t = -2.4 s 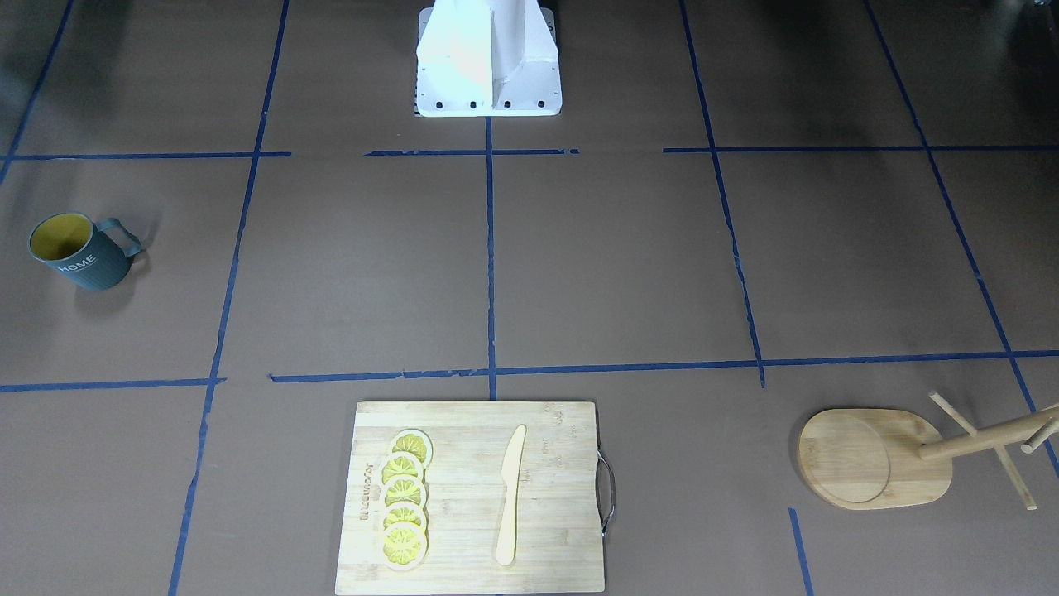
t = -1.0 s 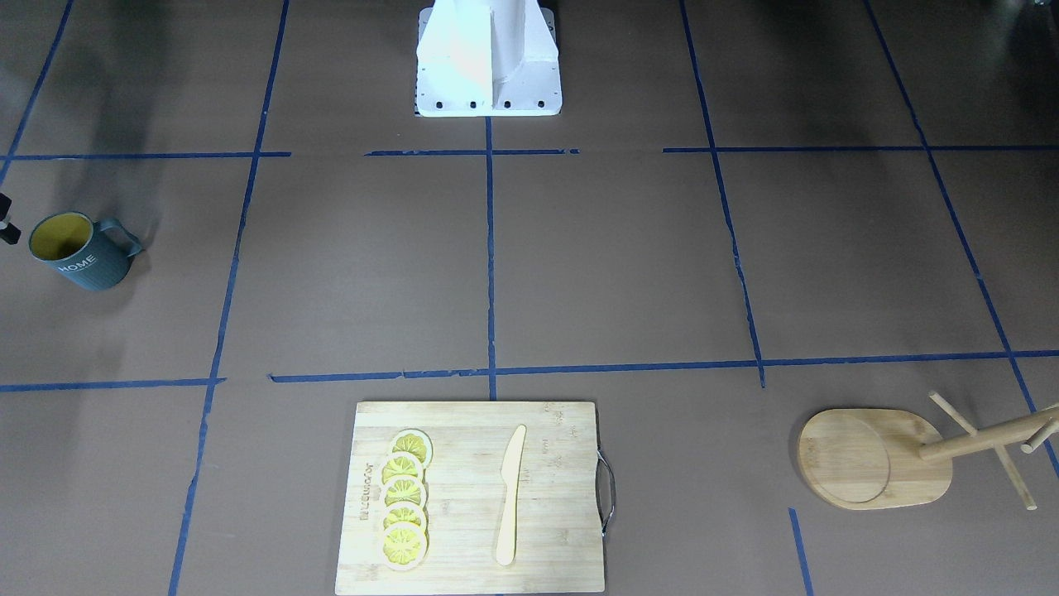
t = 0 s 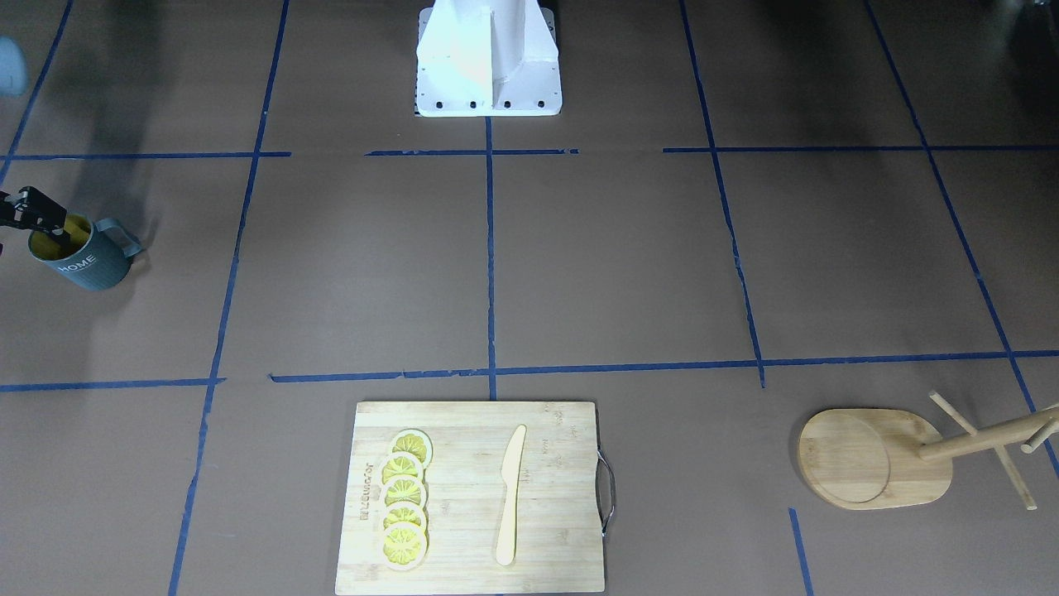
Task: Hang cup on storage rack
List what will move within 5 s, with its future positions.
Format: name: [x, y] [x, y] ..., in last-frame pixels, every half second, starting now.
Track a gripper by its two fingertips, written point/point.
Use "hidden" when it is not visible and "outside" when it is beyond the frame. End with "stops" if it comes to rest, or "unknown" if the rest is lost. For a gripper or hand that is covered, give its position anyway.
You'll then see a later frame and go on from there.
blue mug with yellow interior: [84, 252] [84, 252] [166, 253] [258, 254] [354, 255] [495, 250] stops
robot's right gripper: [65, 243]/[3, 253] [67, 254]/[33, 260] [64, 261]/[62, 261] [130, 264]/[127, 264] [323, 254]/[320, 254] [468, 247]/[465, 246] [482, 244]/[479, 244] [469, 248]/[466, 248] [494, 236]/[455, 237] [456, 238]/[388, 240] [266, 299]/[187, 311]

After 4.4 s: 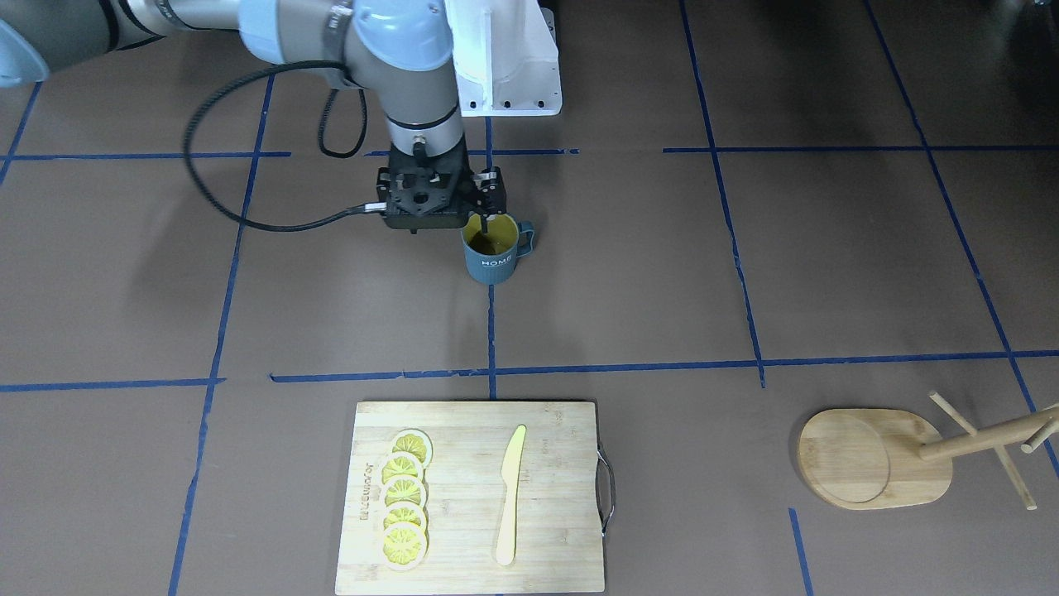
robot's left gripper: outside outside outside outside outside/[1053, 208] [914, 277]/[865, 225] [715, 262]/[689, 203] [600, 247]/[579, 194] [552, 232]/[530, 186] [532, 250]/[511, 207] [530, 261]/[508, 224]
robot's right gripper: [482, 227]/[417, 229] [338, 282]/[263, 290] [111, 309]/[26, 328] outside outside outside stops

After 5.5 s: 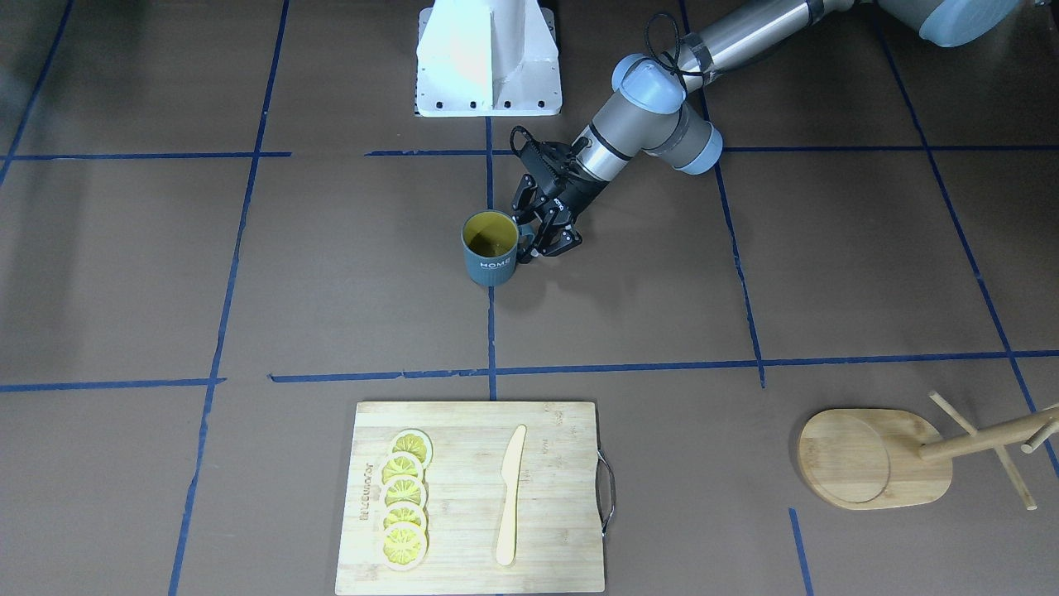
blue mug with yellow interior: [493, 248] [510, 263] [527, 278] [593, 314] [712, 372] [803, 398] [886, 416] [954, 429] [976, 432] [998, 435] [1007, 429]
robot's left gripper: [524, 262]/[509, 240] [516, 253]/[510, 244] [518, 253]/[508, 243] [573, 299]/[563, 293] [664, 341]/[664, 343] [784, 382]/[800, 388] [878, 390]/[901, 393] [919, 383]/[943, 386] [955, 388]/[979, 390] [971, 394]/[996, 396] [977, 390]/[1001, 391]

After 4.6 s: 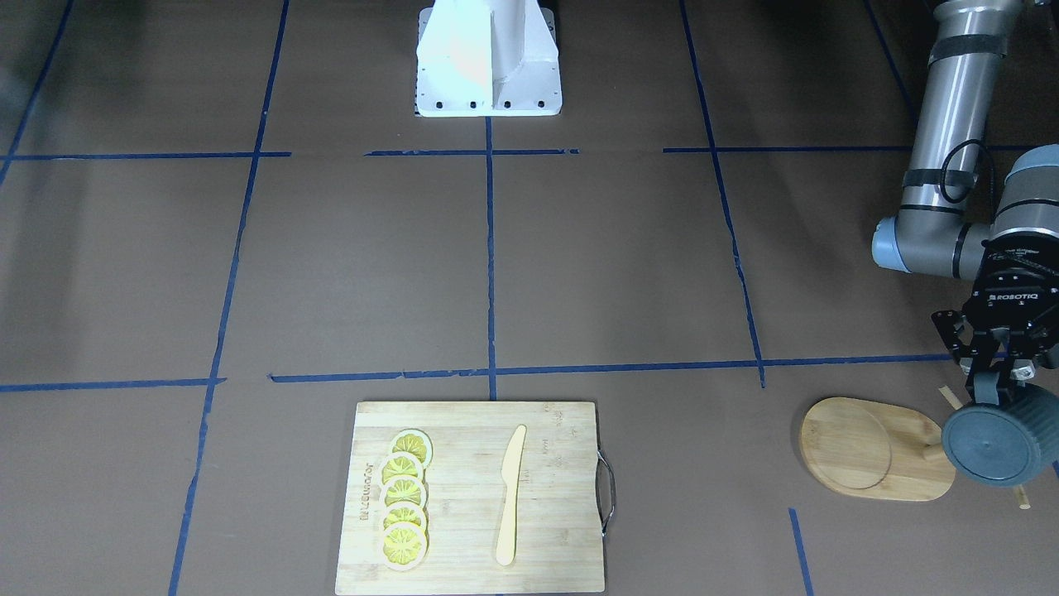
robot's left gripper: [973, 395]/[997, 397] [979, 387]/[1003, 389] [979, 382]/[1003, 384] [976, 382]/[999, 384] [974, 381]/[1002, 384] [953, 365]/[1036, 370] [967, 314]/outside [953, 246]/[1035, 223] [1012, 241]/[1036, 202] outside/[1043, 237] outside

